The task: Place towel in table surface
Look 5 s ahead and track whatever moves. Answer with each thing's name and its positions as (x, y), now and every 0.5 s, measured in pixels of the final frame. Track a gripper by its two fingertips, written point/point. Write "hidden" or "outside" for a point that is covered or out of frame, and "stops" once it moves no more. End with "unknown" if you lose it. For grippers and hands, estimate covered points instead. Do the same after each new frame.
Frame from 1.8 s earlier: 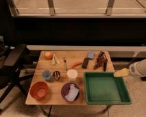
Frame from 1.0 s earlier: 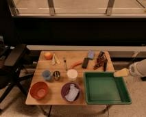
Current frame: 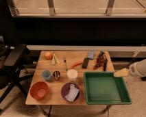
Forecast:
robot's right gripper: (117, 75)/(134, 75) (117, 75)/(134, 75) (113, 72)/(130, 71) (99, 76)/(114, 74) (88, 83)/(102, 79) (87, 84)/(101, 79) (76, 85)/(90, 80) (71, 85)/(84, 82) (71, 85)/(85, 82) (71, 83)/(85, 85) (69, 84)/(84, 86)

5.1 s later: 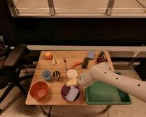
light blue-gray towel: (72, 93) (72, 93) (72, 93) (72, 93) (72, 93) (72, 93) (71, 93) (70, 93) (69, 93) (68, 91) (70, 87)
robot's right gripper: (69, 84)/(84, 86) (65, 85)/(80, 87) (64, 86)/(78, 88) (64, 87)/(78, 89) (65, 86)/(79, 88) (65, 87)/(79, 90) (65, 88)/(79, 91) (64, 90)/(78, 92) (65, 91)/(75, 92) (69, 91)/(71, 91) (72, 87)/(73, 87)

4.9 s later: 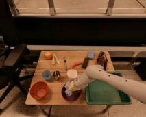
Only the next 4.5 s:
light blue-gray towel: (69, 89) (76, 81) (77, 80) (83, 78) (93, 70) (89, 60) (89, 57) (87, 53) (80, 49) (76, 48)
robot's right gripper: (71, 88)/(72, 89) (81, 78)/(81, 78) (82, 77)/(83, 77) (88, 75)/(89, 76) (97, 67)/(98, 68) (94, 58)/(95, 59) (95, 58)/(95, 58) (91, 51)/(92, 51) (84, 48)/(85, 48) (74, 44)/(81, 47)

